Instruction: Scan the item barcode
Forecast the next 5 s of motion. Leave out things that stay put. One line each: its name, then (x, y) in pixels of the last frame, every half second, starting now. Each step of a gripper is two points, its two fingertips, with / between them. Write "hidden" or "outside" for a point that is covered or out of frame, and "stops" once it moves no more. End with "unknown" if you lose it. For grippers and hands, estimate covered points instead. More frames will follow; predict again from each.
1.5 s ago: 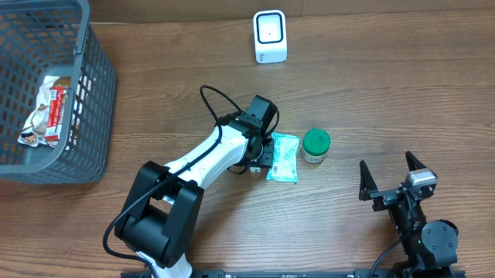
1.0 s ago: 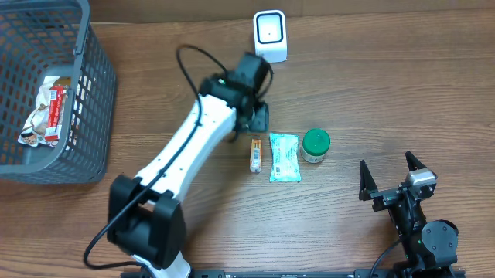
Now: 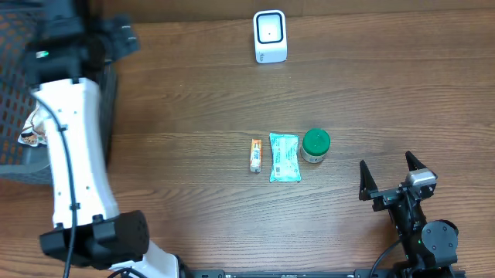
red stick packet: hidden hidden (55, 114) (55, 114) (55, 114) (56, 114) (56, 114) (55, 113) (37, 86) (35, 54) (116, 100)
beige snack pouch: (46, 111) (46, 111) (46, 111) (46, 111) (46, 111) (48, 111) (48, 112) (48, 111) (33, 76) (27, 42) (113, 91)
robot's left gripper: (78, 56)/(119, 34) outside/(24, 42) (5, 90)/(46, 73) (42, 116)/(78, 106) (40, 119)/(74, 108) (46, 120)/(79, 110) (60, 118)/(72, 114) (59, 115)/(60, 115) outside (14, 29)/(15, 29) (145, 98)/(146, 98)

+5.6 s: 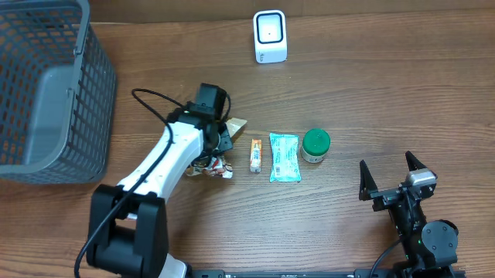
robot's left gripper: (214, 148)/(214, 148) (207, 158)/(232, 150) (205, 155)/(232, 148) (216, 144)/(218, 143) (218, 157)/(220, 156) (218, 145)/(221, 144) (197, 118)/(236, 111) (162, 105)/(200, 89) (132, 110)/(168, 90) stops

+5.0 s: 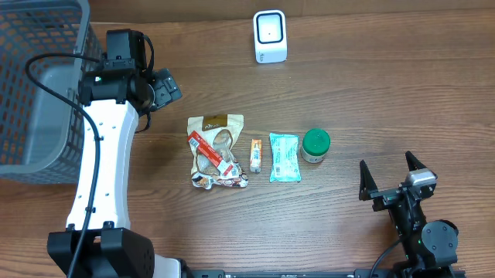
robot's right gripper: (363, 162)/(406, 153) (363, 162)/(406, 153) (363, 162)/(406, 153) (362, 163)/(405, 153) (353, 168)/(391, 155) (387, 161)/(434, 151) (381, 139)/(430, 136) (336, 136)/(358, 134) (269, 159)/(291, 154) (232, 168)/(247, 161) (205, 155)/(215, 143)

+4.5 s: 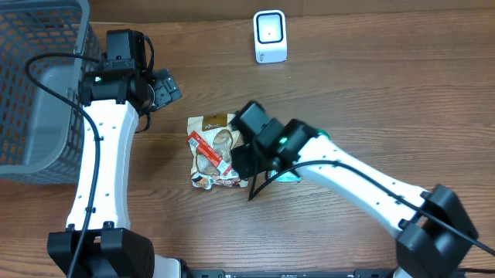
robot's right gripper: (232, 168)/(247, 161) (205, 155)/(215, 143) (207, 159)/(215, 149) (212, 165)/(220, 156) (217, 170)/(225, 161) (215, 169)/(223, 160) (212, 163)/(222, 152) (218, 165)/(226, 157) (222, 165)/(226, 160) (224, 164)/(225, 163) (224, 165)/(224, 165)

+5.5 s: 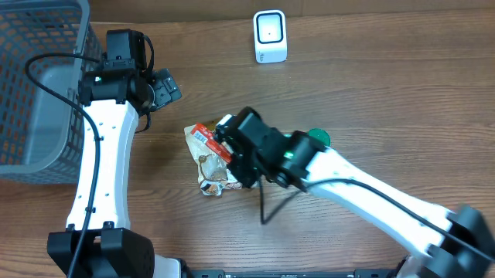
red stick packet: (217, 147) (260, 154) (278, 163) (285, 171) (286, 173) (288, 158) (295, 137) (306, 93) (306, 31) (316, 7) (295, 8)
robot's right gripper: (238, 164)/(238, 164) (281, 169)/(281, 169) (297, 176)/(297, 176) (307, 183)/(307, 183) (308, 185)/(308, 185) (309, 170)/(309, 170) (312, 150)/(312, 150) (321, 114)/(321, 114) (323, 50)/(323, 50) outside (301, 14)/(301, 14)

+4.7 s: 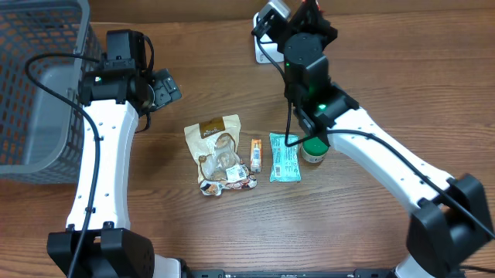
red stick packet: (311, 4) (285, 11) (277, 22) (277, 27) (278, 28) (278, 34) (280, 40) (285, 43) (305, 33) (325, 22) (351, 17)
robot's right gripper: (309, 4)/(309, 4) (295, 23)/(295, 23) (287, 38)/(287, 38) (300, 41)/(300, 41) (294, 37)/(295, 37) (293, 45)/(293, 45) (294, 52)/(294, 52) (296, 57)/(296, 57) (304, 34)/(304, 34) (308, 13)/(308, 13) (362, 56)/(362, 56)

